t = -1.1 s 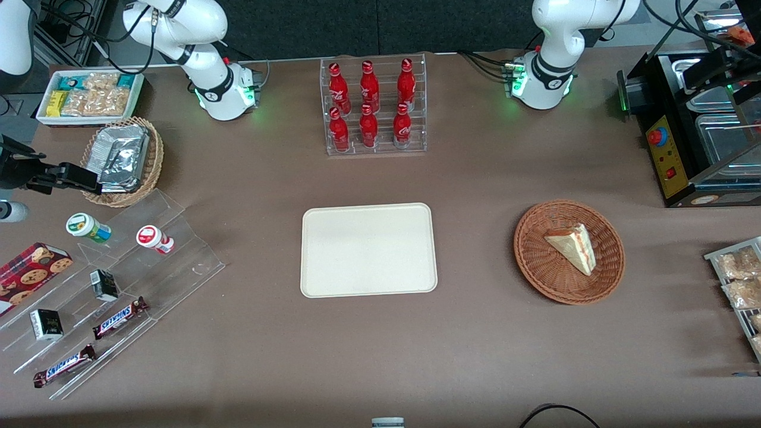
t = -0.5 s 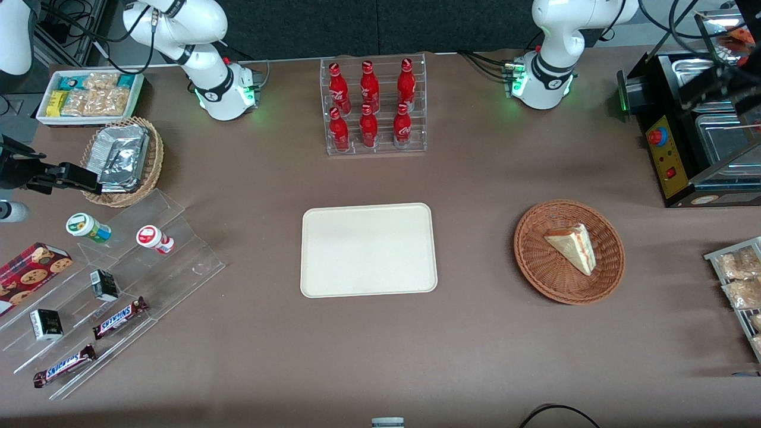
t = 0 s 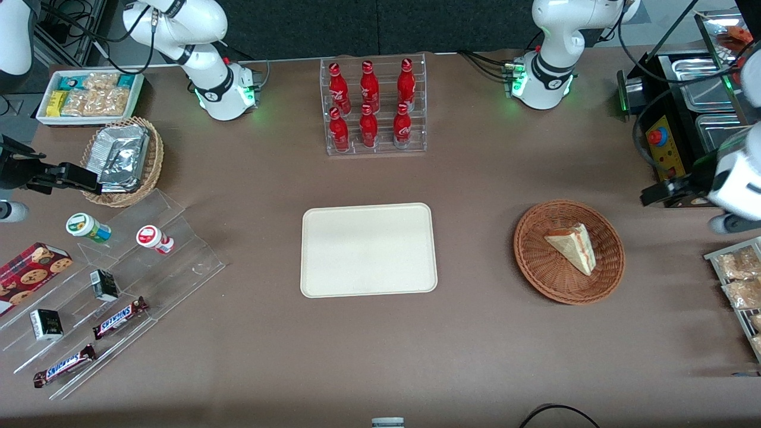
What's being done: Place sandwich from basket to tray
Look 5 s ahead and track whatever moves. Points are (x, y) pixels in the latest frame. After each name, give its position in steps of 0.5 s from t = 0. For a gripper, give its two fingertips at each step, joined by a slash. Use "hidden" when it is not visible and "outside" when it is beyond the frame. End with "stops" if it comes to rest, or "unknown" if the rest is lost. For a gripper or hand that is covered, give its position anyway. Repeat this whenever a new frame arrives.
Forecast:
triangular sandwich: (574, 247) (574, 247) (574, 247) (574, 247) (574, 247) (574, 247) (568, 240) (543, 219) (467, 230) (402, 239) (380, 239)
gripper: (645, 200)/(688, 190) (616, 234)/(648, 216) (592, 250)/(612, 226) (574, 246)/(593, 223) (568, 247)/(587, 225) (568, 244)/(578, 232) (567, 234)/(574, 226) (538, 205)/(544, 201) (451, 207)/(457, 204) (396, 223)/(402, 222) (374, 222)/(380, 221)

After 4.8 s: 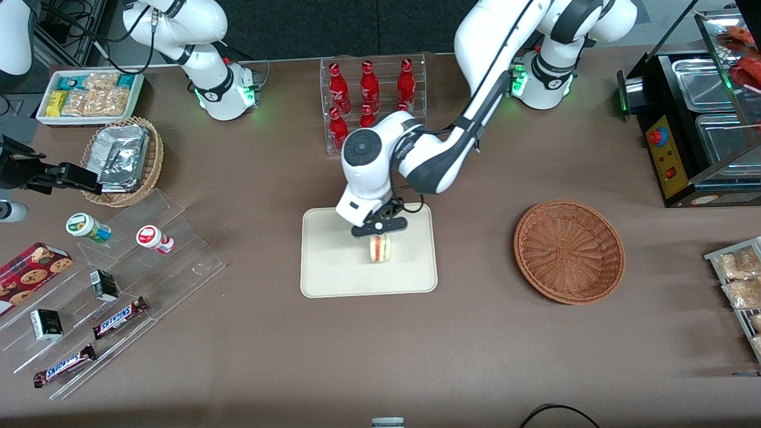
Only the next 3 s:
gripper: (376, 222)/(383, 221) (379, 225)/(385, 224) (381, 227)/(388, 226) (366, 240)/(396, 233) (390, 224)/(428, 208) (472, 187)/(511, 161) (564, 141)/(610, 116)

